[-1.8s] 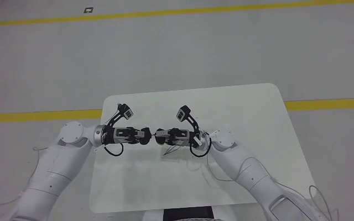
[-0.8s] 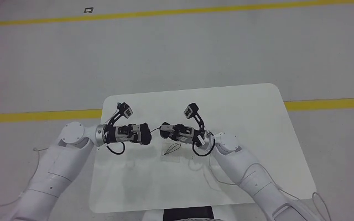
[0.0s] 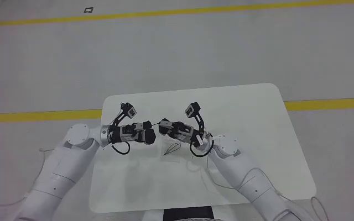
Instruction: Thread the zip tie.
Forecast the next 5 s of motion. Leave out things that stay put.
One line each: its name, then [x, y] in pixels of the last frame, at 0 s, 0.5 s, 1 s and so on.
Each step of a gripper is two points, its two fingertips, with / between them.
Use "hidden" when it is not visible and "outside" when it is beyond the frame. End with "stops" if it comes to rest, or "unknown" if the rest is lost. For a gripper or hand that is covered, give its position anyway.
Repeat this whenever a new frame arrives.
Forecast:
black zip tie: [152, 126] [149, 125] [150, 124] [151, 127] [152, 130] [152, 131] [151, 131] [151, 131] [150, 131] [149, 129] [144, 127]
robot's left gripper: [155, 137]/[150, 124] [157, 136]/[149, 121] [157, 136]/[148, 121] [156, 135]/[148, 121] [157, 132]/[154, 125] [158, 132]/[156, 128] [158, 131]/[157, 129] [157, 131]/[157, 131] [157, 131]/[157, 131] [153, 127]/[153, 126] [154, 125]/[154, 125]
robot's right gripper: [159, 123]/[159, 123] [157, 123]/[157, 123] [158, 122]/[157, 122] [157, 126]/[157, 126] [160, 128]/[160, 129] [159, 130]/[159, 130] [158, 130]/[158, 130] [158, 130]/[158, 130] [159, 128]/[159, 130] [175, 119]/[169, 133] [175, 119]/[169, 133]

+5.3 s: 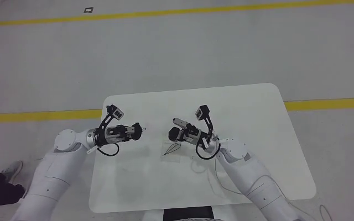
black zip tie: [136, 130] [129, 133] [126, 132] [123, 131] stops
robot's left gripper: [142, 130]/[142, 129] [135, 132]/[135, 132] [136, 133]/[136, 133] [135, 131]/[134, 131] [128, 129]/[127, 129] stops
robot's right gripper: [175, 119]/[169, 133] [175, 119]/[169, 133] [166, 128]/[179, 132] [163, 138]/[182, 134] [158, 148]/[182, 135] [159, 153]/[182, 135] [158, 162]/[179, 139] [156, 166]/[175, 143] [151, 166]/[176, 149] [149, 164]/[175, 148] [150, 161]/[176, 149]

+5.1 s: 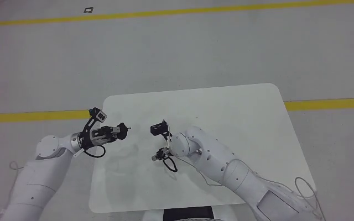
robot's right gripper: [151, 160]/[176, 149] [157, 158]/[175, 151] [163, 159]/[181, 153] [166, 157]/[183, 152] [165, 156]/[182, 151] [166, 156]/[182, 152] [167, 156]/[181, 152] [169, 156]/[180, 153] [173, 155]/[179, 153] [172, 155]/[182, 152] [177, 154]/[177, 154]

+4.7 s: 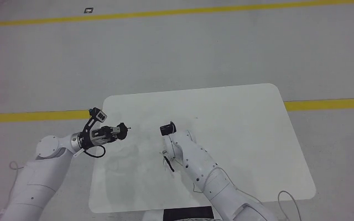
black zip tie: hidden hidden hidden hidden hidden hidden hidden hidden [165, 143] [163, 140] [158, 133]
robot's left gripper: [128, 129]/[127, 129] [128, 129]/[127, 129] [128, 129]/[127, 129] [128, 129]/[127, 129] [128, 129]/[127, 129] [128, 129]/[127, 129] [128, 129]/[127, 129] [128, 129]/[127, 129] [128, 129]/[127, 129] [128, 129]/[128, 129] [135, 130]/[135, 130]
robot's right gripper: [174, 155]/[181, 153] [176, 153]/[177, 153] [174, 153]/[174, 153] [172, 151]/[172, 151] [170, 152]/[170, 151] [165, 152]/[174, 150] [166, 151]/[173, 149] [169, 148]/[169, 148] [166, 145]/[166, 145] [160, 144]/[160, 143] [150, 127]/[151, 127]

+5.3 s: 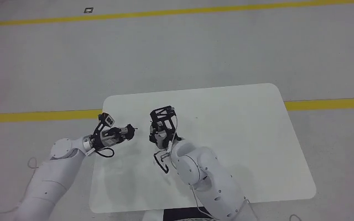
black zip tie: [155, 129] [153, 124] [154, 122] [151, 123] [152, 122] [151, 123] stops
robot's left gripper: [135, 129]/[135, 129] [142, 131]/[141, 131] stops
robot's right gripper: [150, 127]/[151, 127] [149, 120]/[149, 120] [150, 118]/[151, 118] [147, 118]/[147, 118] [148, 118]/[148, 118] [147, 119]/[148, 119] [148, 119]/[148, 119] [147, 120]/[147, 120] stops

